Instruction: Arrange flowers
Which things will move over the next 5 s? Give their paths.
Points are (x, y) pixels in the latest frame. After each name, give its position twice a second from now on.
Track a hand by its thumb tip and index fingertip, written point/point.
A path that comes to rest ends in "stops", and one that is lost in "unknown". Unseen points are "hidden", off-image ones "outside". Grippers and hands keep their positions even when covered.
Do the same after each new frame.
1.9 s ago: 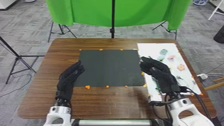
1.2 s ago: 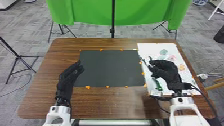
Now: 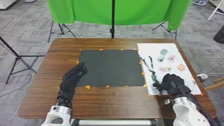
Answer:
green leafy sprig: (157, 83) (158, 83) (155, 79) (153, 75) (120, 70) (96, 70) (91, 76) (92, 79) (92, 78) stops
left robot hand: (87, 71)/(84, 62) (88, 71)/(85, 63) (87, 70)/(84, 62) (86, 69)/(83, 61) (68, 67)/(64, 59) (60, 64)/(55, 57) (65, 61)/(61, 53) (66, 61)/(62, 54) (66, 63)/(61, 55) stops
right robot hand: (153, 85)/(162, 81) (156, 84)/(161, 81) (153, 79)/(158, 76) (151, 75)/(155, 71) (117, 68)/(121, 65) (93, 66)/(97, 64) (89, 71)/(93, 68) (88, 74)/(92, 71) (90, 77)/(93, 72) (90, 79)/(92, 73) (86, 81)/(89, 74)

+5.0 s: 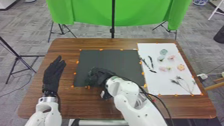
thin branching sprig with buds: (184, 85) hidden (184, 85) (184, 85) (182, 82) (162, 74) (125, 70) (111, 75) (106, 77) stops
left robot hand: (65, 63)/(60, 56) (65, 64)/(59, 56) (65, 64)/(59, 56) (66, 65)/(60, 57) (67, 66)/(61, 57) (68, 66)/(61, 58) (69, 66)/(63, 58) (71, 66)/(65, 58) stops
right robot hand: (86, 81)/(89, 74) (138, 54)/(148, 50) (173, 75)/(183, 69) (177, 81)/(184, 77) (178, 81)/(184, 78) (160, 71)/(165, 68) (124, 67)/(128, 64) (109, 72)/(113, 69) (102, 74)/(106, 70) (100, 72)/(105, 68) (109, 65)/(117, 61)

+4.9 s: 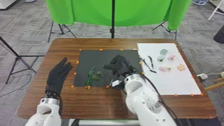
dark green forked sprig: (148, 64) (148, 64) (148, 64) (148, 64) (148, 63) (146, 63) (139, 68) (132, 73) (127, 76) (125, 77) (124, 77)
left robot hand: (72, 66)/(66, 58) (72, 66)/(66, 58) (73, 67)/(66, 58) (73, 67)/(67, 58) (73, 67)/(67, 58) (73, 67)/(67, 58) (74, 67)/(68, 58) (74, 67)/(68, 58) (74, 66)/(68, 57) (72, 64)/(67, 56) (68, 63)/(63, 54)
right robot hand: (104, 67)/(111, 63) (132, 61)/(141, 57) (143, 62)/(153, 57) (144, 65)/(149, 60) (145, 63)/(147, 59) (143, 63)/(145, 59) (136, 69)/(138, 65) (129, 75)/(131, 70) (125, 77)/(128, 72) (124, 74)/(130, 68) (146, 62)/(154, 57)

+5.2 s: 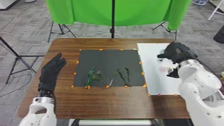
light pink flower: (163, 69) hidden hidden hidden hidden (71, 71) hidden (83, 77) stops
left robot hand: (66, 62)/(61, 53) (66, 62)/(61, 54) (66, 63)/(61, 54) (64, 64)/(59, 55) (59, 65)/(53, 57) (54, 67)/(47, 59) (55, 67)/(49, 59) stops
right robot hand: (157, 56)/(165, 51) (158, 62)/(164, 58) (158, 68)/(163, 64) (144, 71)/(146, 67) (107, 71)/(107, 66) (71, 71)/(68, 65) (77, 74)/(74, 69) (80, 75)/(77, 68) (108, 69)/(109, 62) (143, 62)/(149, 56) (164, 63)/(172, 57)

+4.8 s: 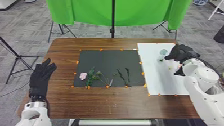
small pale yellow flower: (169, 69) hidden hidden (142, 37) (105, 49) (85, 59) (87, 61) (88, 62) (90, 63) stops
left robot hand: (56, 67)/(49, 58) (57, 67)/(50, 58) (57, 67)/(50, 58) (57, 67)/(50, 59) (59, 66)/(52, 57) (61, 64)/(54, 55) (62, 63)/(55, 55) (62, 63)/(55, 55) (61, 64)/(54, 56) (59, 65)/(53, 56) (60, 66)/(53, 57)
right robot hand: (165, 58)/(172, 52) (164, 70)/(172, 65) (165, 69)/(168, 66) (141, 39)/(142, 35) (106, 51)/(104, 46) (87, 60)/(84, 55) (89, 63)/(88, 58) (91, 62)/(90, 57) (104, 50)/(104, 43) (147, 42)/(152, 35) (183, 59)/(192, 54)

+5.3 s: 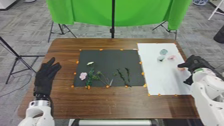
peach flower: (181, 67) (179, 67) (178, 59) (132, 45) (94, 62) (95, 68) (95, 71) (96, 72) (97, 73) stops
right robot hand: (178, 66)/(186, 62) (177, 69)/(181, 65) (177, 63)/(181, 58) (133, 48)/(133, 42) (97, 64)/(93, 58) (98, 69)/(93, 64) (98, 71)/(93, 67) (99, 72)/(94, 68) (99, 73)/(95, 69) (106, 61)/(102, 55) (114, 46)/(112, 37)

